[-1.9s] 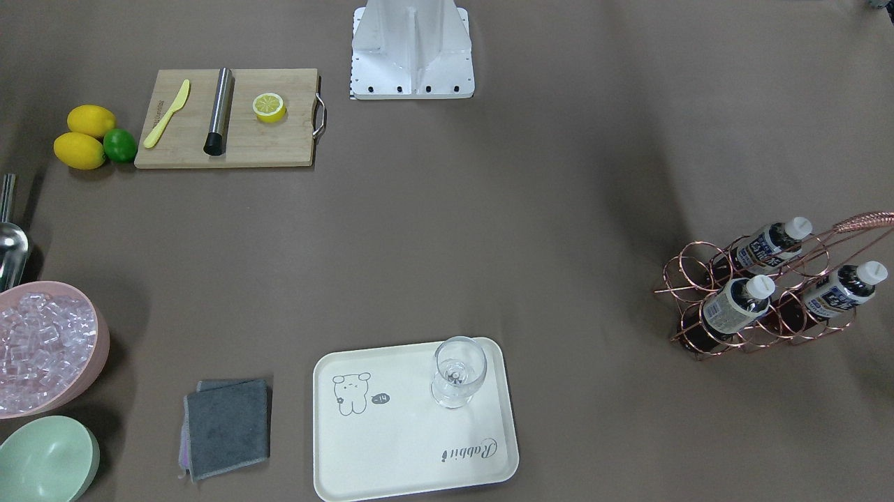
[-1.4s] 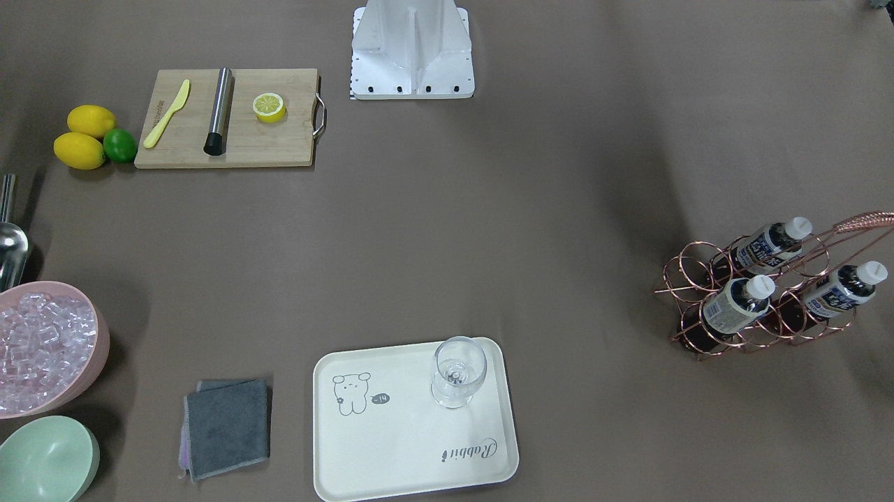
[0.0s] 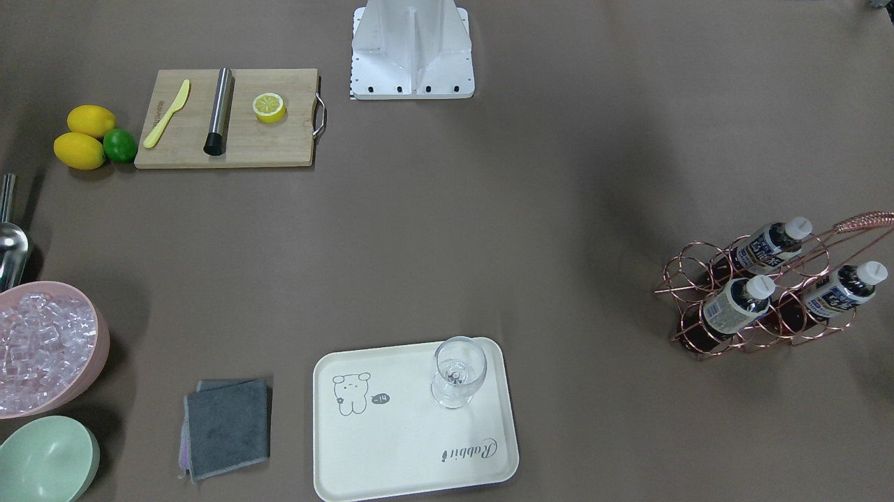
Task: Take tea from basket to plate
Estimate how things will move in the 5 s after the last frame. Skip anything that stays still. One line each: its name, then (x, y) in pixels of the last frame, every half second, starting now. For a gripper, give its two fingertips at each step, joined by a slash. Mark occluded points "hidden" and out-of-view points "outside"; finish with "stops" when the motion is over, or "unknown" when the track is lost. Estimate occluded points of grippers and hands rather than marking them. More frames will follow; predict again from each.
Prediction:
copper wire basket: (763, 290) (763, 290) (763, 290) (763, 290) (762, 290) (761, 288) (759, 282) (718, 272) (643, 251) (563, 229) (498, 215)
white-capped tea bottle: (726, 312) (726, 312) (726, 312) (726, 312) (726, 313) (727, 317) (728, 318) (686, 309) (601, 284) (509, 257) (438, 240)
white-capped tea bottle: (760, 252) (760, 252) (760, 252) (760, 252) (760, 253) (757, 254) (755, 254) (716, 240) (645, 221) (568, 202) (503, 189)
white-capped tea bottle: (831, 297) (831, 297) (831, 297) (831, 297) (831, 296) (829, 291) (827, 281) (791, 282) (713, 272) (627, 260) (555, 246)
robot's left gripper: outside outside outside/(877, 188) outside/(849, 197) outside/(854, 211) (878, 242)/(866, 229) (869, 235)/(856, 221) (829, 214)/(817, 200) (723, 184)/(713, 171) (623, 169)/(618, 155) (506, 131)/(505, 118)

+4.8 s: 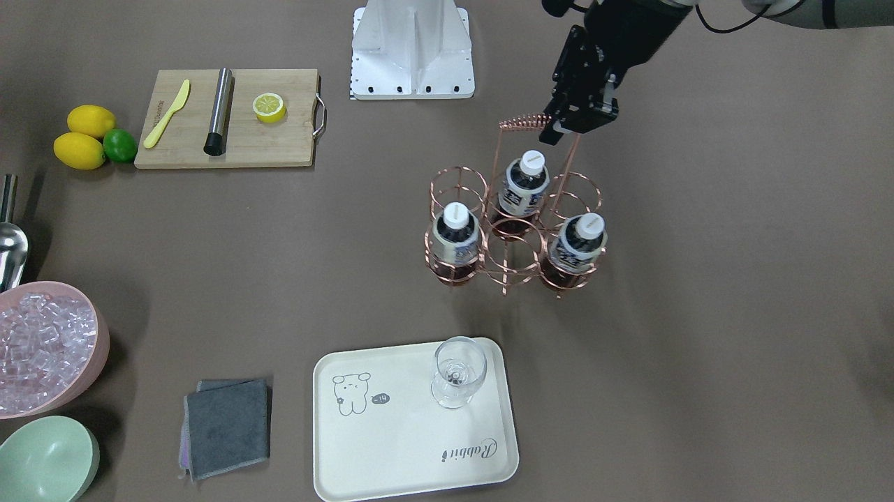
copper wire basket: (515, 218) (472, 210) (431, 203) (430, 189) (428, 176) stops
white-capped tea bottle: (454, 243) (414, 236) (377, 229) (377, 217) (377, 205) stops
white-capped tea bottle: (521, 192) (477, 184) (436, 176) (432, 164) (428, 152) stops
white-capped tea bottle: (573, 251) (529, 238) (489, 225) (485, 208) (481, 192) stops
robot's left gripper: (543, 144)/(541, 131) (470, 125)/(470, 113) (440, 124)/(438, 112) (433, 122)/(430, 110) (421, 121)/(418, 109) (421, 122)/(418, 111) (426, 122)/(423, 111) (431, 115)/(428, 104) (436, 110)/(433, 99) stops
robot's right gripper: outside outside outside (25, 103)/outside (72, 115)/(9, 170) (213, 151)/(155, 207) (307, 150)/(257, 203) (347, 160)/(300, 207) (365, 151)/(321, 196) (373, 145)/(330, 188) (384, 153)/(340, 193)

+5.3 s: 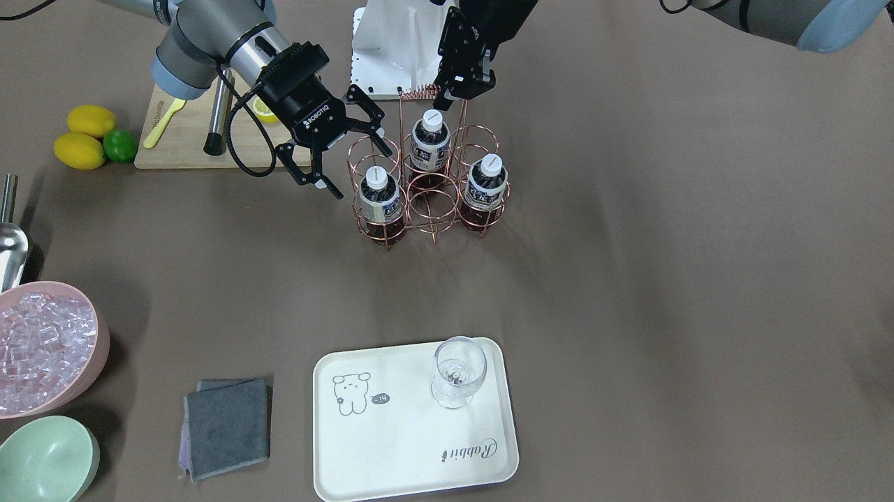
white-capped tea bottle: (381, 205) (381, 205) (381, 205) (381, 205) (381, 205) (379, 206) (369, 205) (334, 198) (298, 191) (270, 199) (263, 262)
white-capped tea bottle: (483, 191) (483, 191) (483, 191) (483, 191) (483, 191) (483, 191) (483, 191) (484, 190) (484, 190) (488, 190) (503, 191)
robot's right gripper: (388, 157)/(344, 196) (393, 155)/(350, 193) (392, 165)/(363, 190) (390, 171)/(367, 190) (390, 172)/(367, 192) (389, 178)/(366, 197) (388, 179)/(370, 194) (377, 161)/(359, 175) (343, 136)/(322, 152) (240, 145)/(212, 165) (157, 231)/(122, 254)

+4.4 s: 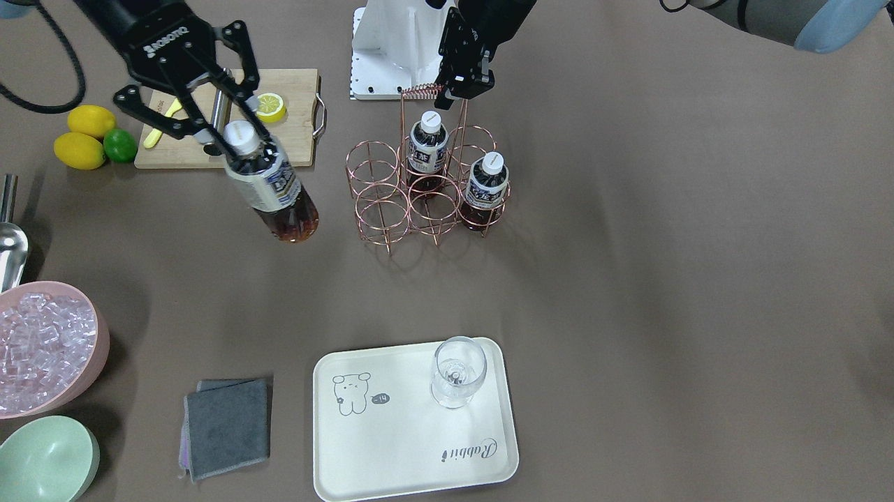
copper wire basket: (427, 177) (442, 175) (456, 174) (507, 178) (590, 188) (674, 199) (720, 221) (757, 248) (783, 278) (791, 284) (791, 285)
white-capped tea bottle: (271, 185) (265, 248) (259, 310) (275, 351) (312, 374) (348, 397) (356, 402) stops
white-capped tea bottle: (427, 152) (442, 150) (457, 149) (507, 152) (589, 160) (671, 168) (719, 191) (758, 217) (791, 248) (803, 255) (800, 256)
white-capped tea bottle: (485, 190) (500, 191) (515, 192) (568, 193) (655, 195) (742, 196) (791, 224) (830, 259) (852, 301) (857, 312) (856, 312)
robot's left gripper: (438, 109)/(436, 98) (444, 105)/(441, 94) (470, 96)/(466, 85) (541, 95)/(536, 85) (662, 107)/(654, 97) (773, 116)/(761, 106) (813, 128)/(800, 119) (875, 177)/(863, 165) outside outside outside
robot's right gripper: (272, 137)/(246, 156) (162, 204)/(127, 226) (182, 289)/(146, 314) (286, 340)/(254, 362) (346, 389)/(319, 408) (359, 395)/(334, 411) (366, 392)/(342, 407) (364, 394)/(341, 409) (361, 395)/(337, 410) (367, 388)/(327, 413) (356, 378)/(283, 423)

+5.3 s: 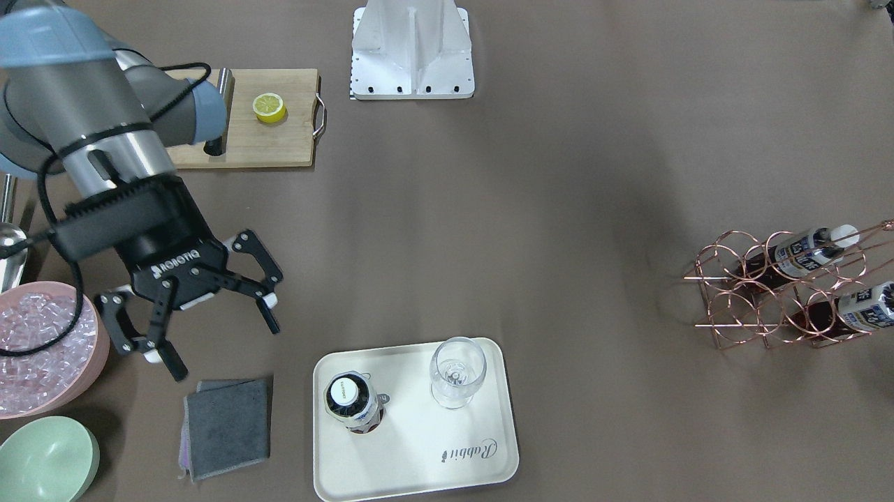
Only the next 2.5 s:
robot's right gripper: (284, 338)/(199, 383) (121, 241)/(25, 260) outside outside outside outside

